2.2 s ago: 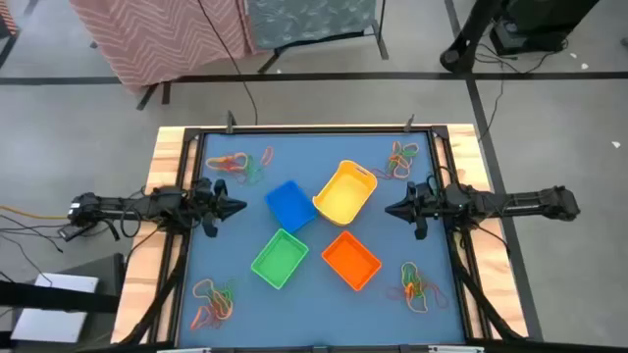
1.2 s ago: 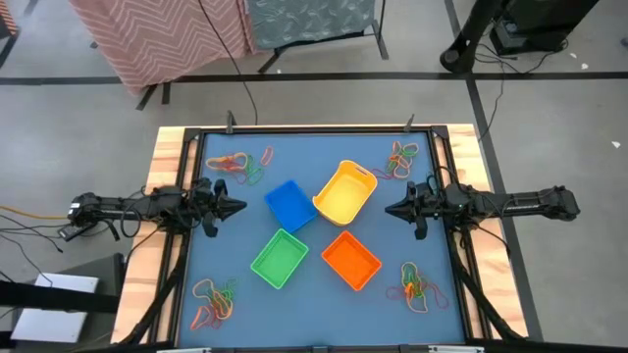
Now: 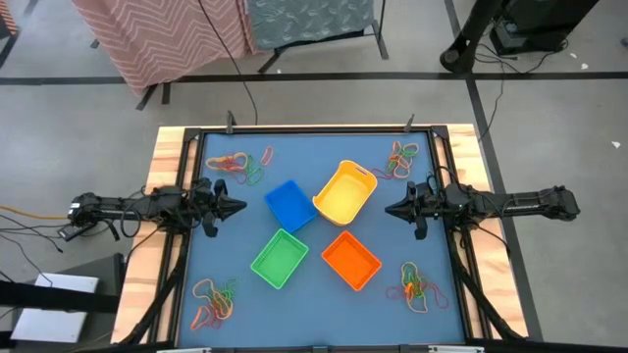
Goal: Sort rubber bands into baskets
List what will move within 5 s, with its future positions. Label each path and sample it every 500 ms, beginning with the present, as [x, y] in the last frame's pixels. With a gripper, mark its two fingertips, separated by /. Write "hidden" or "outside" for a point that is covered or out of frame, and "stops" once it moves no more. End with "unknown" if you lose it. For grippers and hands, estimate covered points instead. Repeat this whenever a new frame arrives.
robot's right gripper: [385, 210]/[385, 209] [385, 210]/[385, 209] [385, 208]/[385, 206] [402, 146]/[402, 145] [388, 147]/[390, 148] [384, 161]/[384, 162] [388, 176]/[389, 176] [397, 165]/[398, 164] [397, 174]/[406, 168] [398, 181]/[404, 174] [401, 185]/[402, 185]

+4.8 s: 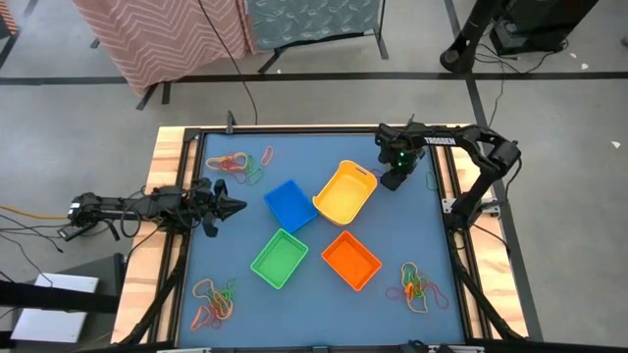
large tan rubber band: hidden [400, 163] [419, 177] [392, 171] [372, 207] [358, 243] [357, 249] [361, 255] [362, 256] [343, 255] [343, 255]
robot's right gripper: [399, 182]/[402, 179] [402, 185]/[402, 184] [409, 161]/[409, 161] [388, 157]/[388, 156] [382, 216]/[382, 216] [361, 254]/[361, 254] [359, 255]/[359, 254] [362, 257]/[362, 257] [360, 260]/[360, 259] [353, 261]/[354, 253] [402, 260]/[403, 248]

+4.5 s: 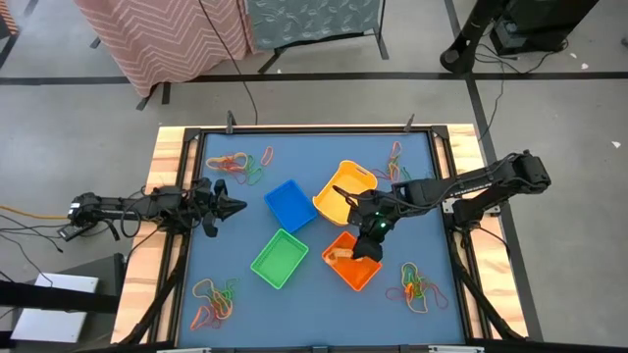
large tan rubber band: [414, 287] [414, 287] [414, 287] [414, 287] [412, 286] [411, 284] [410, 283] [408, 277] [404, 271] [404, 268] [398, 271]
green rubber bands: [414, 282] [414, 282] [414, 282] [414, 282] [414, 282] [414, 282] [413, 282] [410, 280] [401, 273] [396, 267] [394, 264]
small orange rubber band: [409, 290] [409, 290] [409, 290] [409, 290] [404, 290] [399, 290] [398, 289] [392, 288] [392, 298] stops
robot's right gripper: [353, 261]/[354, 253] [402, 260]/[403, 248] [408, 263]/[409, 250] [406, 268]/[405, 255] [403, 264]/[402, 252] [402, 266]/[401, 256] [403, 265]/[403, 264] [401, 257]/[401, 257] [411, 248]/[411, 248] [417, 247]/[417, 246] [399, 254]/[399, 254]

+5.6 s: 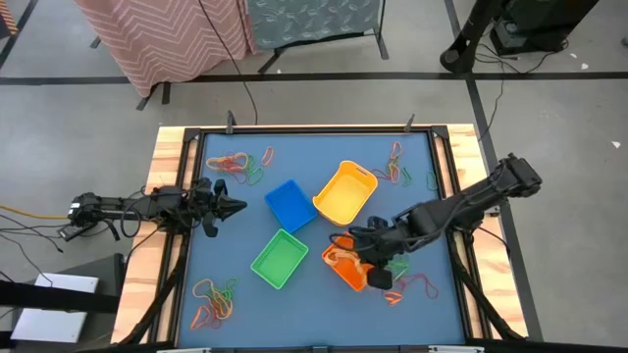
large tan rubber band: [363, 272] [362, 266] [360, 261] stops
robot's left gripper: [247, 205]/[247, 206] [247, 205]/[247, 206] [247, 205]/[247, 206] [247, 205]/[247, 206] [247, 205]/[247, 206] [243, 200]/[243, 201] [235, 182]/[235, 183] [244, 163]/[244, 163] [243, 148]/[246, 150] [236, 159]/[244, 163] [236, 143]/[243, 150]
robot's right gripper: [362, 263]/[362, 262] [358, 253]/[358, 253] [361, 257]/[361, 253] [360, 266]/[360, 249] [325, 236]/[326, 219] [299, 183]/[304, 170] [299, 181]/[303, 171] [306, 158]/[311, 149] [310, 154]/[313, 145] [320, 138]/[322, 129] [318, 137]/[321, 128]

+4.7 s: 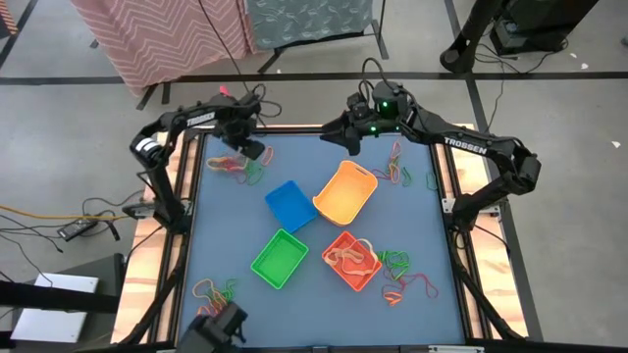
robot's left gripper: [239, 148]/[247, 154] [236, 146]/[243, 153] [235, 149]/[241, 156] [236, 150]/[242, 158] [239, 148]/[244, 156] [232, 153]/[237, 162] [236, 150]/[241, 159] [237, 149]/[242, 158] stops

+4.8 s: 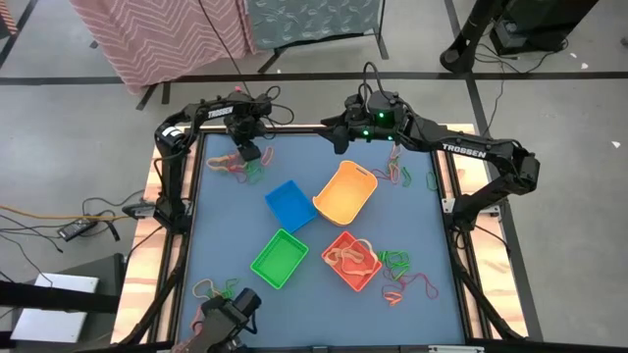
large tan rubber band: [227, 161] [230, 159] [234, 156] [249, 143] [256, 153] [260, 158] [260, 163] [267, 176] [293, 196] [333, 226] [345, 250]
thin red rubber band: [237, 172] [239, 170] [241, 169] [247, 163] [255, 177] [261, 186] [263, 178] [260, 198] [259, 211] stops
robot's left gripper: [238, 146]/[242, 153] [240, 151]/[241, 153] [244, 143]/[244, 143] [245, 125]/[245, 125] [249, 137]/[249, 137] [256, 149]/[256, 149] [243, 153]/[243, 153] [254, 155]/[254, 155] [296, 182]/[296, 182] [340, 216]/[340, 216] [347, 243]/[347, 243]
robot's right gripper: [314, 130]/[321, 122] [314, 130]/[321, 122] [314, 130]/[320, 122] [314, 130]/[318, 121] [315, 131]/[318, 122] [315, 132]/[316, 122] [316, 136]/[315, 126] [316, 137]/[314, 127] [337, 123]/[331, 111] [362, 99]/[357, 85] [363, 96]/[358, 84]

